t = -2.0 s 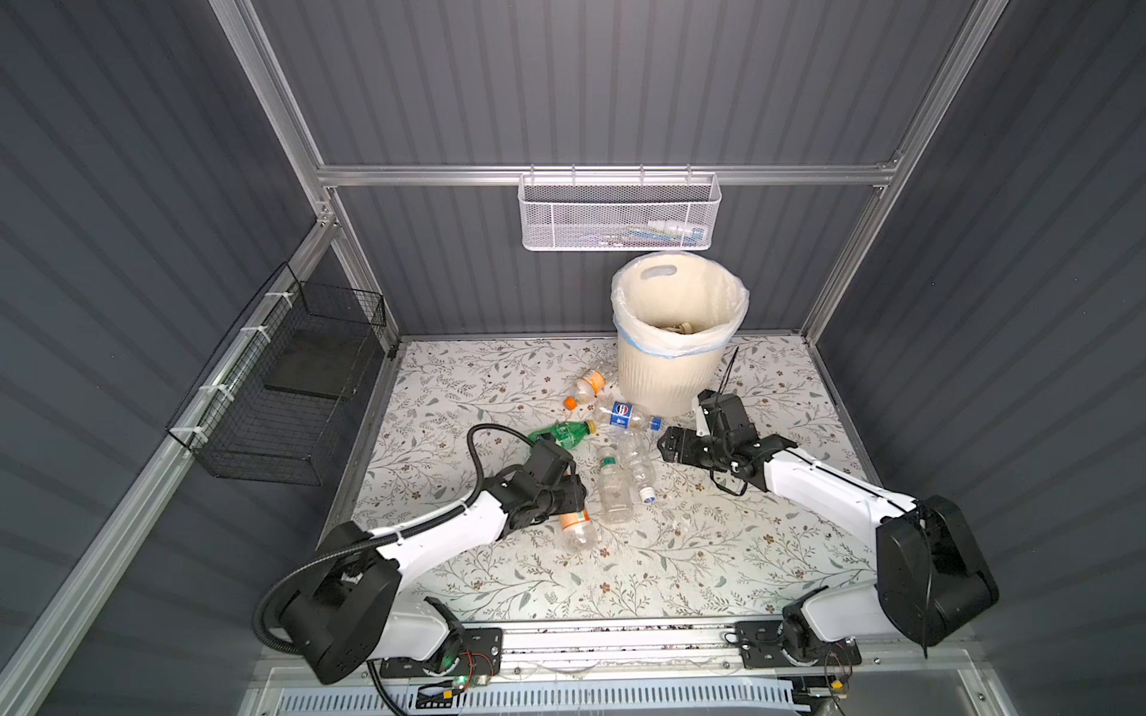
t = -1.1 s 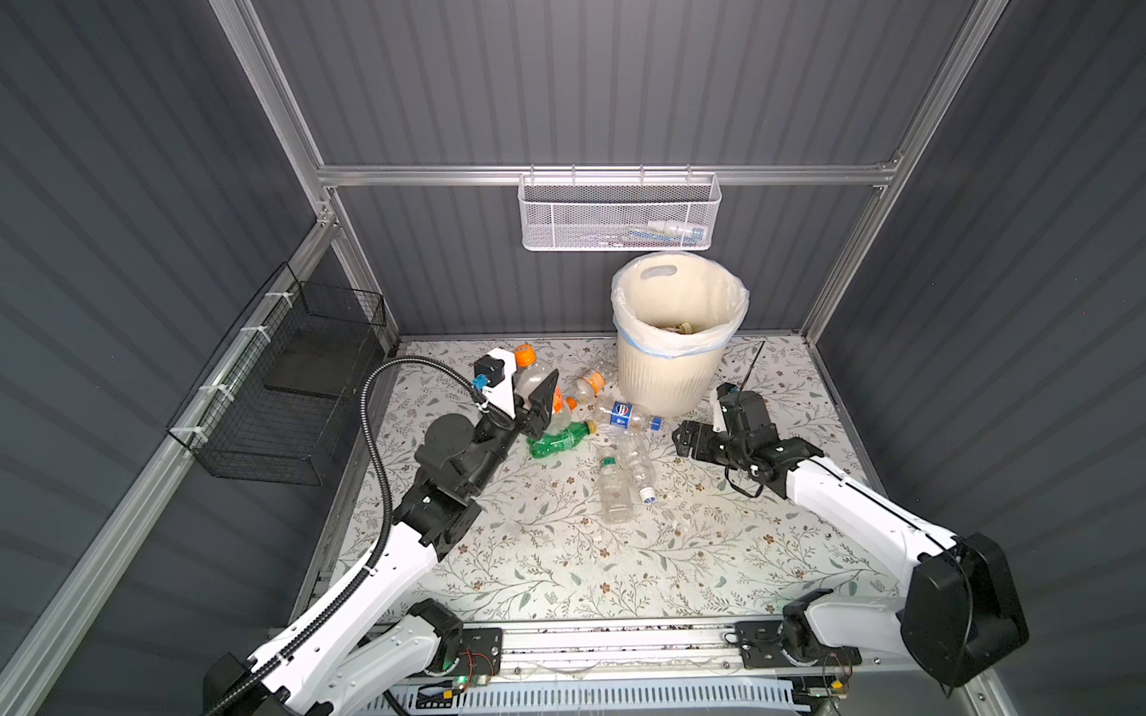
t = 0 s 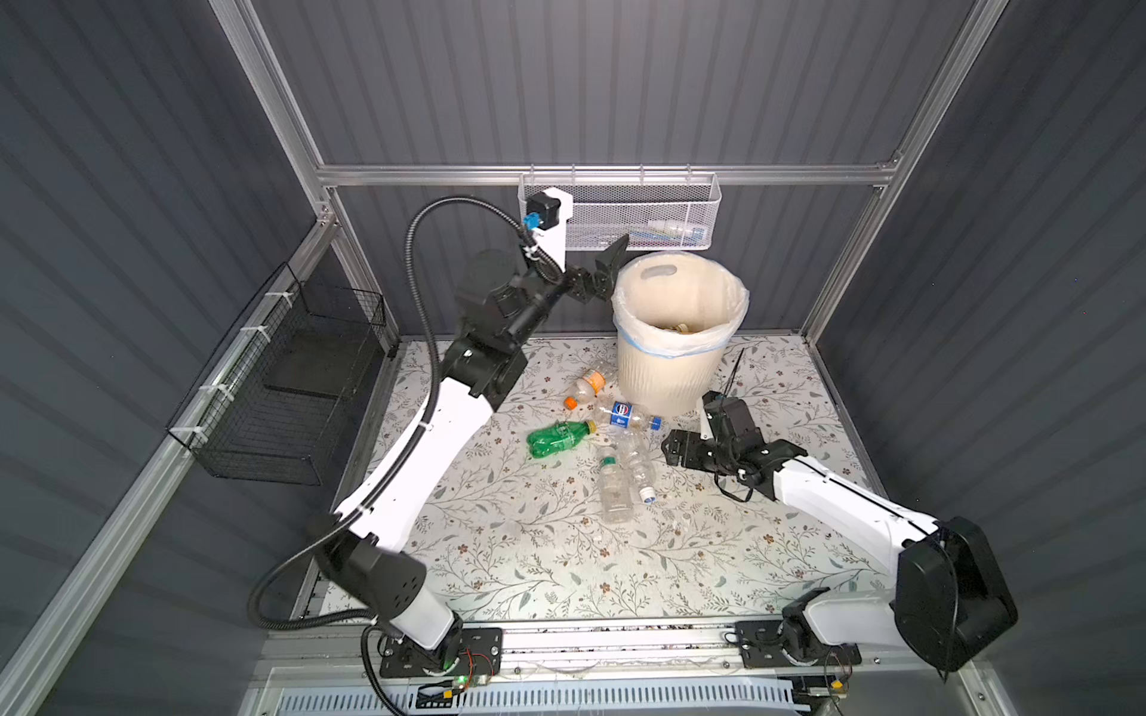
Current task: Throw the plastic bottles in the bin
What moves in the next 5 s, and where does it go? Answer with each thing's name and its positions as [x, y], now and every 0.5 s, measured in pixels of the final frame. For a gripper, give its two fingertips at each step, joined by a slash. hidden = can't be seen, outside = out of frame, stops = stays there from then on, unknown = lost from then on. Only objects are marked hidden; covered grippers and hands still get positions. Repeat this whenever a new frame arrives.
clear bottle with white cap: [639, 469] [639, 469] [639, 469] [644, 466] [654, 460] [709, 431] [782, 387] [767, 269] hidden hidden hidden
robot's left gripper: [571, 215]/[625, 238] [539, 348]/[584, 364] [524, 403]/[568, 410] [526, 411]/[569, 417] [530, 418]/[572, 425] [535, 409]/[576, 417] [539, 408]/[577, 416] [564, 420]/[603, 434] [566, 431]/[609, 447] [591, 459]/[630, 475] [602, 475]/[636, 484]
robot's right gripper: [664, 444]/[700, 450] [640, 456]/[675, 456] [624, 454]/[655, 451] [628, 460]/[649, 456] [637, 450]/[658, 448] [686, 424]/[708, 425] [769, 393]/[793, 397] [759, 237]/[791, 239] [710, 274]/[753, 282] [743, 297]/[785, 309] [758, 325]/[799, 340]

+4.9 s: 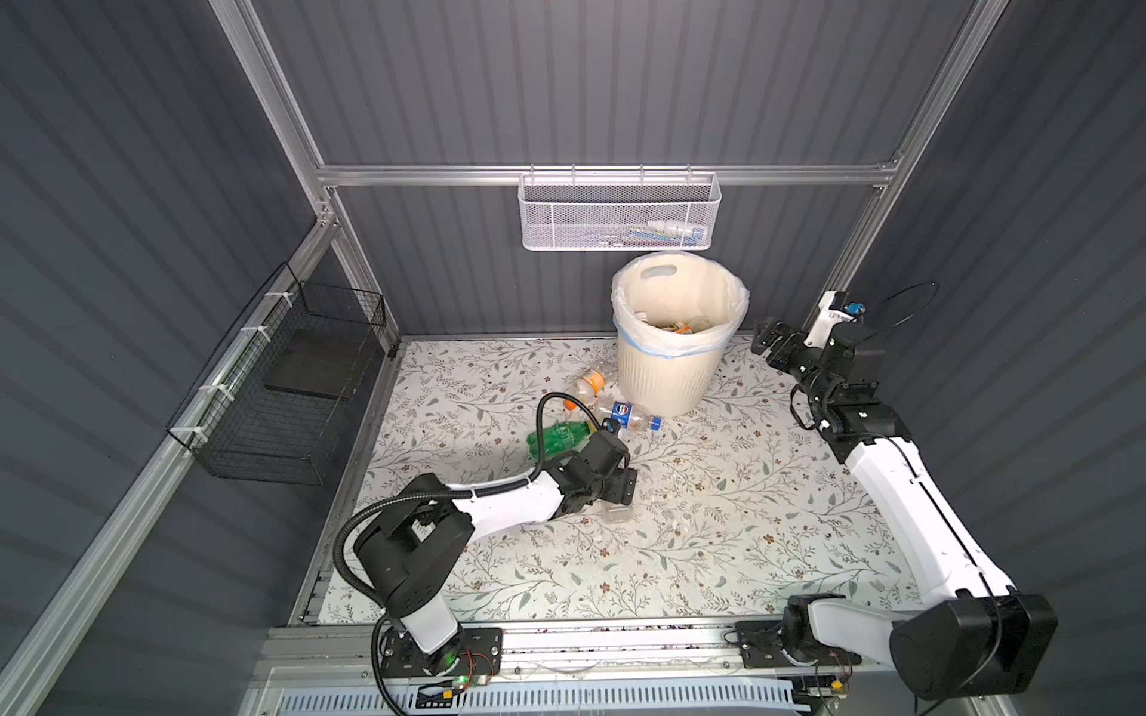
clear bottle with green neck band: [614, 489] [611, 487] [611, 487] [610, 484] [601, 465] [582, 418] [585, 346] [658, 255] [666, 317] stops
robot's left gripper: [598, 470]/[634, 481] [605, 480]/[632, 486] [601, 469]/[636, 486] [601, 477]/[626, 491] [598, 461]/[622, 473] [566, 412]/[592, 421] [554, 359]/[586, 373] [641, 236]/[689, 260] [575, 268]/[623, 289] [529, 373]/[566, 390] [535, 393]/[566, 416]
robot's right gripper: [757, 320]/[798, 335] [756, 336]/[796, 352] [755, 345]/[794, 362] [755, 351]/[793, 369] [739, 406]/[776, 424] [721, 418]/[757, 435] [706, 425]/[742, 440] [694, 426]/[730, 440] [686, 437]/[721, 452] stops

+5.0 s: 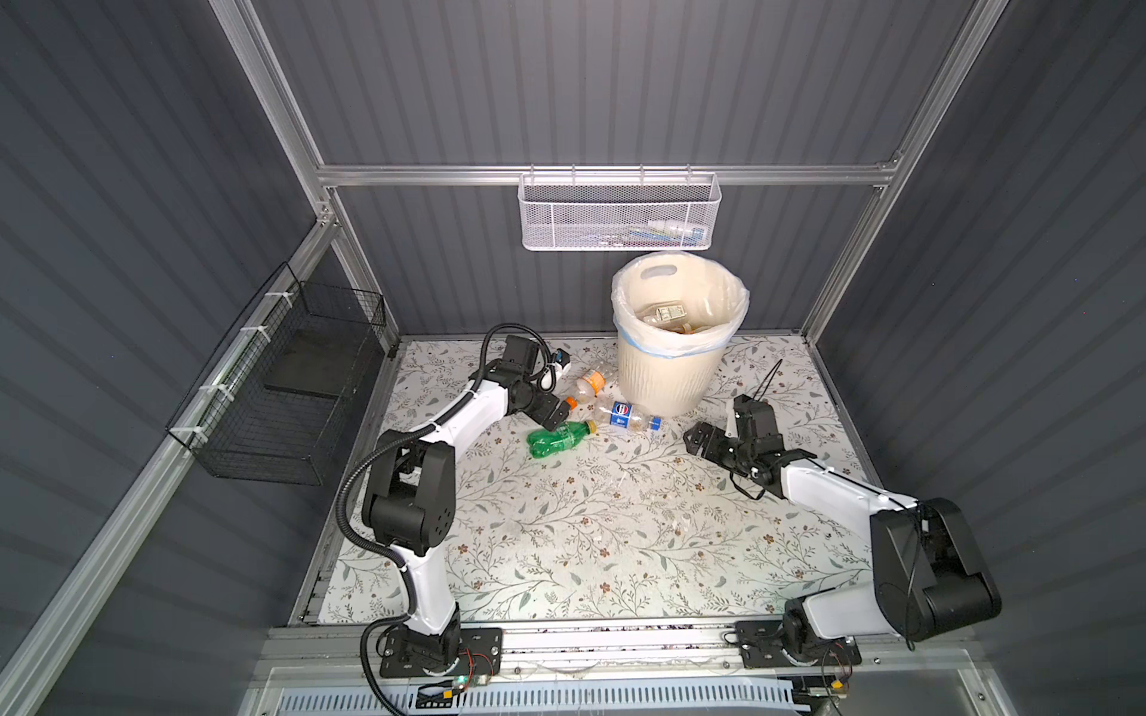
green bottle with yellow cap: [561, 437] [561, 437] [561, 440] [560, 440] [557, 435] [557, 434] [555, 436] [550, 427] [539, 394] [516, 362] [503, 311]
robot's left gripper: [535, 393]/[566, 416] [541, 413]/[566, 438] [543, 417]/[568, 441] [547, 422]/[572, 444] [547, 420]/[572, 442] [544, 424]/[569, 446] [549, 429]/[567, 445] [541, 433]/[560, 447] [527, 395]/[550, 408] [506, 354]/[535, 369] [496, 294]/[531, 316]

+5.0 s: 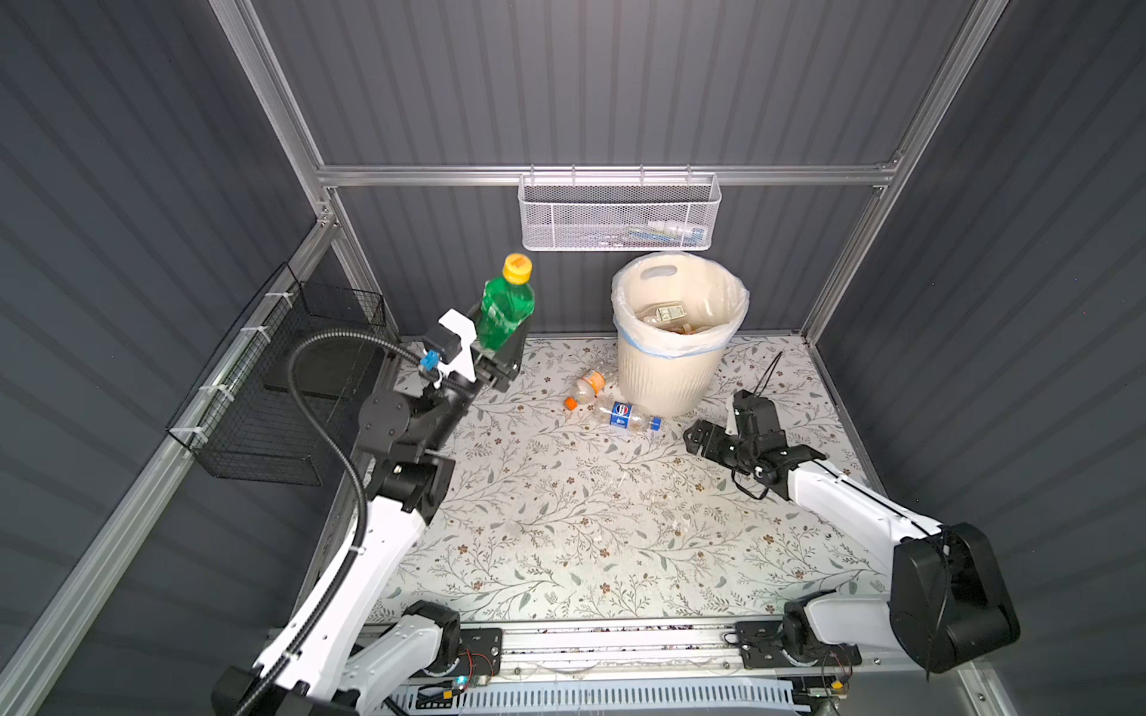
green bottle with yellow cap: [503, 311] [628, 193] hidden hidden hidden hidden hidden hidden hidden hidden hidden
bottle with blue label: [627, 415] [627, 415] [627, 415] [627, 415] [627, 415] [626, 416] [624, 417] [630, 424] [671, 437] [761, 410] [779, 264]
robot's left gripper: [496, 294]/[531, 316] [632, 217]/[666, 242] [552, 224]/[599, 249] [508, 357]/[552, 368] [479, 379]/[527, 388] [479, 381]/[526, 388] [480, 382]/[527, 388] [483, 387]/[529, 394] [494, 388]/[538, 394] [502, 383]/[545, 389] [503, 379]/[546, 385]
robot's right gripper: [687, 433]/[721, 446] [675, 432]/[710, 443] [651, 433]/[687, 436] [610, 432]/[641, 407] [610, 432]/[633, 403] [617, 427]/[637, 400] [615, 425]/[630, 405] [621, 430]/[634, 417] [656, 431]/[673, 421] [742, 400]/[767, 395] [736, 213]/[791, 209]

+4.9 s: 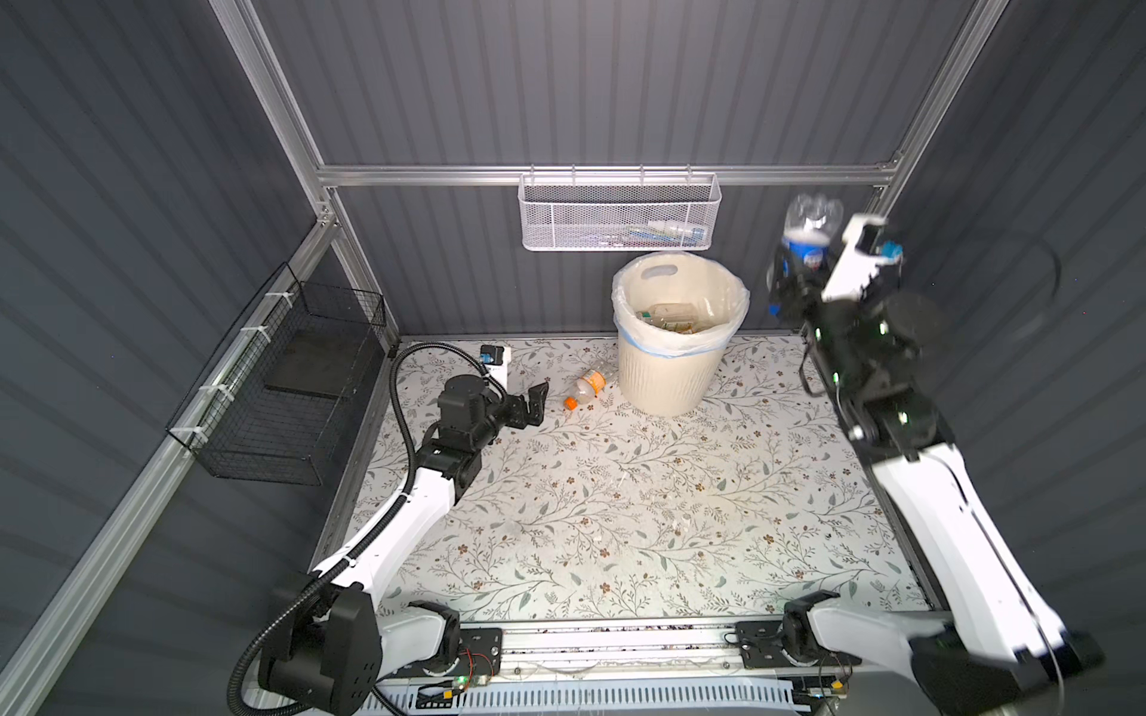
bottle with blue label: [800, 251] [693, 319] stops
small bottle with orange label: [587, 387] [587, 387] [587, 387] [587, 387] [590, 388] [583, 385] [552, 378] [506, 370] [496, 355] [621, 329] [668, 318]
robot's left gripper: [503, 378]/[545, 385] [526, 373]/[567, 382] [559, 354]/[595, 366] [569, 364]/[601, 378] [580, 378]/[605, 392] [575, 384]/[594, 395] [540, 379]/[563, 386] [495, 370]/[526, 377] [469, 341]/[506, 354] [624, 209]/[664, 238] [565, 256]/[611, 279]
robot's right gripper: [766, 254]/[803, 252] [717, 291]/[763, 293] [770, 335]/[815, 347] [766, 388]/[804, 407] [765, 387]/[801, 407] [755, 395]/[788, 415] [727, 409]/[757, 428] [681, 417]/[711, 430] [668, 420]/[700, 430] [655, 423]/[688, 433] [654, 433]/[686, 442]

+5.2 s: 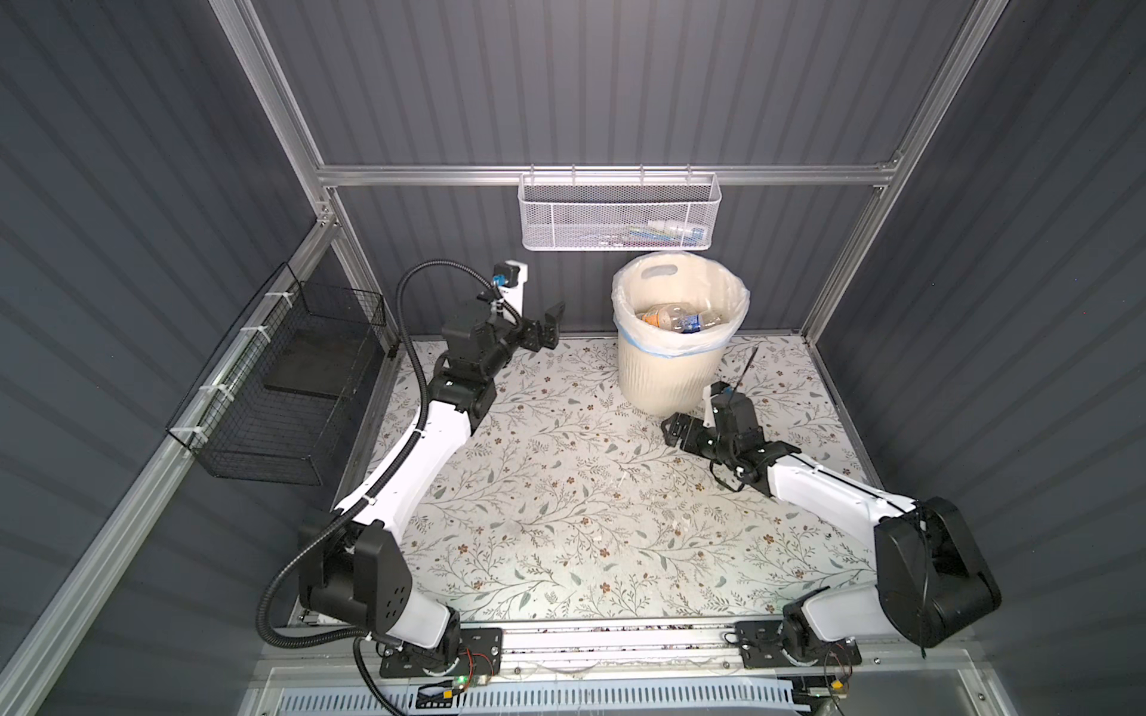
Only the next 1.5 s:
robot's left gripper: [519, 290]/[565, 303] [452, 431]/[495, 425] [446, 439]/[489, 436] [433, 443]/[476, 437]
robot's right gripper: [665, 424]/[698, 434] [752, 402]/[791, 421] [773, 430]/[817, 446] [763, 422]/[806, 431]

